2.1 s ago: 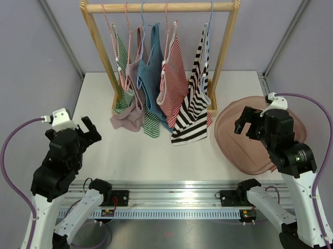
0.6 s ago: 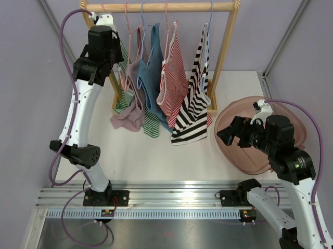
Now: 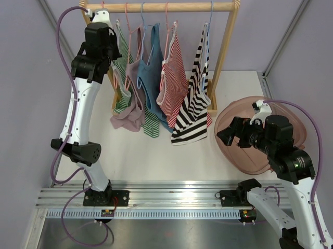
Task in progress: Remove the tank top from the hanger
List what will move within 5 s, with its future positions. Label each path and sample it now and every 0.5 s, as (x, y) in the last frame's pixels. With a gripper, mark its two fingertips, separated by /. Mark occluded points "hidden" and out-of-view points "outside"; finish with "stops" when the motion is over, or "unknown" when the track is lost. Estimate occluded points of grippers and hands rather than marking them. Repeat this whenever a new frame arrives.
green and white striped tank top: (128, 89) (124, 86) (119, 98) (118, 118) (126, 127) (127, 129) (126, 133) (128, 136) (137, 138) (150, 138) (163, 133)
pink wire hanger: (112, 46) (103, 46) (95, 71) (97, 113) (116, 140) (128, 146) (127, 148) (123, 149) (121, 139) (128, 129) (140, 123)
mauve tank top: (133, 96) (133, 100) (133, 104) (134, 103) (140, 102) (145, 103) (145, 101) (146, 101) (150, 101) stops
pink wire hanger: (131, 48) (132, 48) (133, 48) (135, 48) (137, 48) stops
robot's left gripper: (112, 48)/(112, 48) (102, 41)/(102, 41) (93, 75)/(94, 75) (96, 117)/(96, 117) (125, 149)/(125, 149) (126, 155)/(127, 155) (126, 158)/(126, 158) (116, 157)/(117, 157) (109, 155)/(110, 155) (110, 132)/(110, 132) (128, 129)/(129, 129)
robot's right gripper: (218, 133)/(235, 133) (217, 133)/(235, 133) (213, 132)/(229, 131) (208, 132)/(222, 130) (192, 134)/(200, 138) (157, 139)/(166, 138) (140, 126)/(147, 124) (146, 125)/(146, 125) (162, 107)/(162, 107) (183, 105)/(183, 105) (197, 99)/(197, 99)

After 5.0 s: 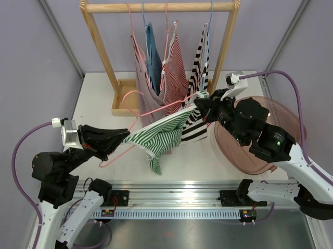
green and white striped tank top: (163, 133) (165, 132) (167, 134) (173, 146) (181, 152) stops
pink wire hanger: (140, 122) (142, 121) (122, 105) (100, 85) (97, 88) (104, 84) (108, 72) (107, 54) (110, 44) stops
robot's left gripper: (128, 130)/(128, 130) (127, 136)/(127, 137) (121, 132)/(121, 132) (106, 112)/(106, 112) (100, 109)/(100, 109) (114, 99)/(115, 99) (107, 73)/(107, 73) (100, 50)/(101, 50) (104, 31)/(104, 31) (106, 43)/(106, 43) (87, 51)/(106, 43)
robot's right gripper: (197, 99)/(197, 99) (198, 94)/(198, 94) (195, 96)/(195, 96) (187, 123)/(187, 123) (180, 147)/(195, 140) (180, 143)/(195, 137) (183, 143)/(199, 136) (184, 142)/(199, 135) (184, 143)/(199, 135) (184, 142)/(200, 134) (185, 138)/(202, 131)

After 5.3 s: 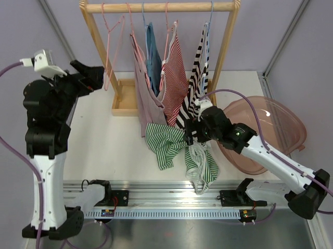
green and white striped tank top: (181, 152) (182, 151) (188, 144) (212, 123) (252, 124) (243, 134) (245, 134) stops
mauve tank top: (152, 101) (152, 101) (151, 104) (151, 106) (151, 106) (151, 106) (151, 106) (151, 106) (149, 104) (141, 95) (131, 110)
pink wire hanger: (138, 48) (138, 48) (138, 48) (138, 48) (138, 48) (138, 48) (138, 48) (138, 48) (133, 47) (121, 45) (112, 75)
robot's left gripper: (82, 73)/(102, 66) (85, 116)/(105, 111) (86, 124)/(107, 119) (82, 124)/(103, 119) (81, 111)/(103, 108) (88, 87)/(110, 85) (113, 61)/(136, 60) (126, 50)/(140, 49) (131, 49)/(131, 49) (122, 42)/(122, 42) (112, 67)/(112, 67)
robot's right gripper: (184, 138)/(201, 132) (183, 148)/(199, 143) (192, 147)/(192, 147) (220, 115)/(221, 115) (262, 107)/(262, 107) (243, 108)/(264, 114) (229, 106)/(249, 111) (218, 115)/(235, 116) (214, 117)/(230, 116) (214, 117)/(230, 116) (209, 119)/(224, 116)

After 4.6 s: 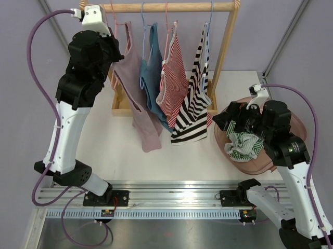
mauve tank top: (138, 92) (129, 117) (131, 144) (139, 149) (140, 148) (140, 148) (143, 147) (154, 144) (166, 143) (176, 153) (186, 163)
pink wire hanger: (117, 45) (111, 88) (123, 136) (142, 150) (144, 146) (144, 143) (145, 143) (148, 111) (146, 78) (132, 85) (118, 92)
robot's left gripper: (116, 41)/(116, 41) (107, 89)/(107, 89) (121, 135)/(121, 135) (140, 151)/(140, 151) (140, 146)/(140, 146) (140, 143)/(140, 143) (139, 145)/(139, 145) (132, 132)/(132, 133) (130, 92)/(130, 92) (88, 102)/(88, 102) (111, 98)/(111, 98)
robot's right gripper: (214, 117)/(231, 116) (204, 120)/(216, 116) (178, 136)/(185, 131) (166, 136)/(177, 134) (169, 134)/(180, 132) (171, 138)/(172, 138) (187, 126)/(187, 126) (187, 119)/(187, 119) (186, 108)/(186, 108) (187, 132)/(187, 132) (187, 141)/(201, 138)

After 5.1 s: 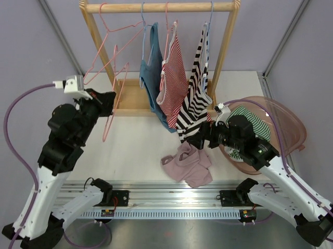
pink wire hanger: (111, 44) (111, 44) (113, 45) (116, 45) (119, 45) stops
mauve tank top: (188, 165) (188, 165) (188, 165) (188, 165) (189, 164) (200, 149) (244, 124) (257, 126) (258, 133) stops
pink wire hanger: (114, 93) (111, 51) (115, 46) (118, 46) (121, 45) stops
robot's left gripper: (114, 92)/(114, 92) (110, 48)/(110, 47) (115, 44)/(115, 44) (104, 56)/(121, 48) (78, 72)/(98, 67) (71, 87)/(94, 85) (79, 69)/(101, 70) (112, 47)/(134, 47) (135, 48)/(154, 49) (146, 51)/(146, 51) (140, 47)/(141, 47)
robot's right gripper: (188, 140)/(201, 136) (191, 141)/(205, 136) (192, 142)/(205, 137) (185, 151)/(201, 148) (185, 160)/(194, 158) (198, 139)/(199, 139) (251, 105)/(251, 105) (252, 113)/(271, 122) (238, 101)/(255, 109) (224, 105)/(237, 110) (221, 106)/(234, 110)

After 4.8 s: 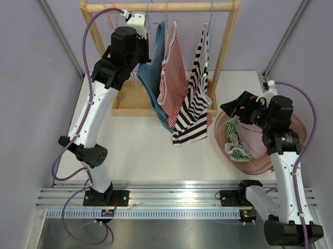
blue tank top: (156, 78) (143, 92) (130, 129) (127, 157) (135, 158) (140, 155) (147, 148) (140, 152) (163, 146) (191, 174) (193, 179)
blue wire hanger: (148, 44) (123, 63) (104, 109) (121, 147) (135, 150) (137, 147) (139, 144) (143, 105) (134, 61) (98, 71) (102, 81)
robot's left gripper: (146, 48)/(146, 49) (124, 67)/(125, 67) (95, 120)/(96, 120) (124, 155)/(124, 155) (136, 155)/(137, 155) (138, 152)/(138, 152) (138, 154)/(138, 154) (134, 131)/(135, 131) (132, 89)/(133, 90) (103, 96)/(103, 97) (108, 94)/(108, 94)
robot's right gripper: (222, 106)/(235, 111) (217, 105)/(229, 108) (204, 113)/(212, 111) (177, 135)/(184, 129) (164, 131)/(171, 128) (173, 125)/(173, 125) (191, 112)/(191, 112) (182, 119)/(182, 119) (191, 118)/(191, 118) (181, 142)/(181, 142) (186, 159)/(197, 155)

